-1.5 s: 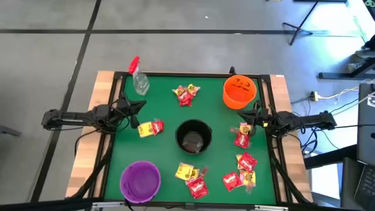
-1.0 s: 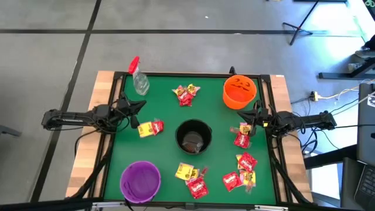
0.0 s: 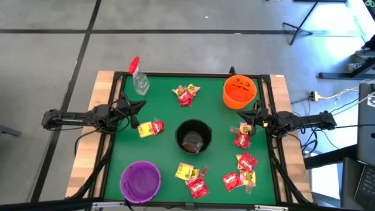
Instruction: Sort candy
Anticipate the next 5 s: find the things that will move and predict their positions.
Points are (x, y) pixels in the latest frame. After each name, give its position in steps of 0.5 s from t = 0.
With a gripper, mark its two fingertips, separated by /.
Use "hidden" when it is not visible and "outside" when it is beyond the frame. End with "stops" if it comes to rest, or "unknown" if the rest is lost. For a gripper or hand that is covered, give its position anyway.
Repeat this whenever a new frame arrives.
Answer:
robot's right gripper: (237, 113)/(237, 112) (237, 113)/(237, 112) (237, 113)/(237, 112) (238, 111)/(238, 111) (242, 108)/(242, 108) (241, 116)/(241, 115) (233, 118)/(234, 117) (233, 122)/(234, 117) (231, 127)/(233, 121) (235, 140)/(237, 136) (238, 146)/(239, 141)

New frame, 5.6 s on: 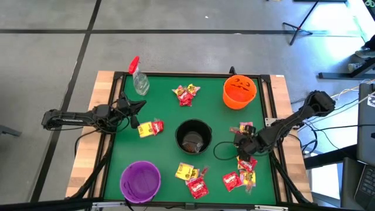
robot's right gripper: (239, 146)/(240, 141) (235, 143)/(235, 143) (241, 142)/(242, 138) (240, 140)/(245, 131) (238, 141)/(241, 135) (239, 138)/(240, 137) (239, 132)/(239, 132) (239, 129)/(239, 129) (235, 139)/(238, 133) (237, 142)/(240, 137) (238, 139)/(238, 139)

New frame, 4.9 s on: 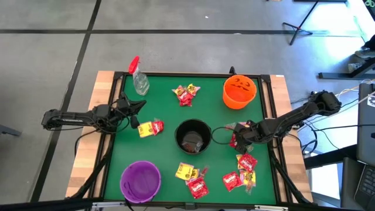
red Skittles packet: (237, 141) (236, 139) (235, 134) (235, 131) (237, 134) (238, 134) (238, 135) (238, 133) (233, 128) (228, 120) (232, 106)
robot's right gripper: (238, 140)/(238, 138) (238, 137)/(238, 137) (238, 129)/(238, 129) (237, 122)/(237, 122) (239, 132)/(240, 130) (237, 138)/(243, 129) (238, 139)/(242, 133) (240, 137)/(242, 134) (235, 133)/(236, 130) (227, 121)/(229, 118) (229, 112)/(230, 109)

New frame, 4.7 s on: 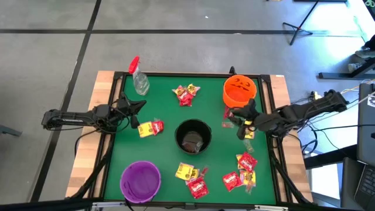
red Skittles packet: (228, 113) (234, 102) (240, 91) (245, 83) (243, 86) (236, 94) stops
robot's right gripper: (228, 116)/(229, 113) (232, 111)/(233, 107) (245, 88)/(248, 86) (242, 86)/(244, 85) (245, 88)/(248, 86) (242, 90)/(247, 86) (236, 101)/(240, 96) (230, 121)/(233, 115) (227, 127)/(229, 121) (226, 128)/(229, 123) (227, 130)/(228, 127)

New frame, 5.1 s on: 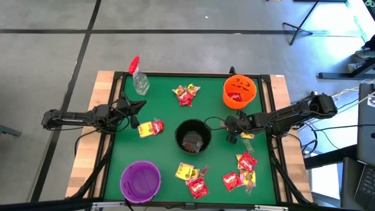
small red candy in clear wrapper: (226, 125) (226, 124) (225, 119) (220, 116) (213, 118) (205, 121) (198, 124) (195, 130) (192, 135) (191, 137) (192, 139)
robot's right gripper: (227, 129)/(228, 128) (227, 128)/(228, 127) (226, 121)/(226, 121) (220, 121)/(220, 120) (218, 120)/(218, 119) (207, 123)/(207, 122) (200, 126)/(200, 126) (197, 133)/(197, 132) (195, 134)/(195, 133) stops

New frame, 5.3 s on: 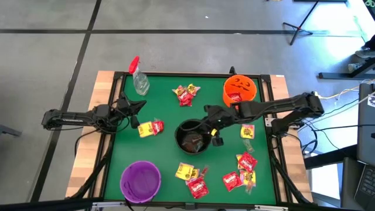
yellow and pink candy packet: (247, 131) (247, 131) (247, 131) (247, 131) (247, 131) (247, 131) (247, 131) hidden hidden hidden (213, 110)
robot's left gripper: (146, 102)/(146, 102) (146, 102)/(146, 102) (146, 102)/(146, 102) (146, 101)/(146, 101) (146, 101)/(146, 101) (146, 101)/(146, 101) (146, 101)/(146, 101) (146, 101)/(146, 101) (146, 102)/(146, 102) (147, 109)/(147, 109) (157, 107)/(157, 107)
robot's right gripper: (201, 133)/(200, 129) (206, 134)/(206, 131) (216, 127)/(217, 124) (233, 130)/(234, 127) (243, 130)/(246, 127) (244, 135)/(250, 128) (245, 132)/(247, 129) (241, 128)/(242, 126) (230, 115)/(231, 113) (214, 109)/(215, 107) (211, 108)/(212, 106)

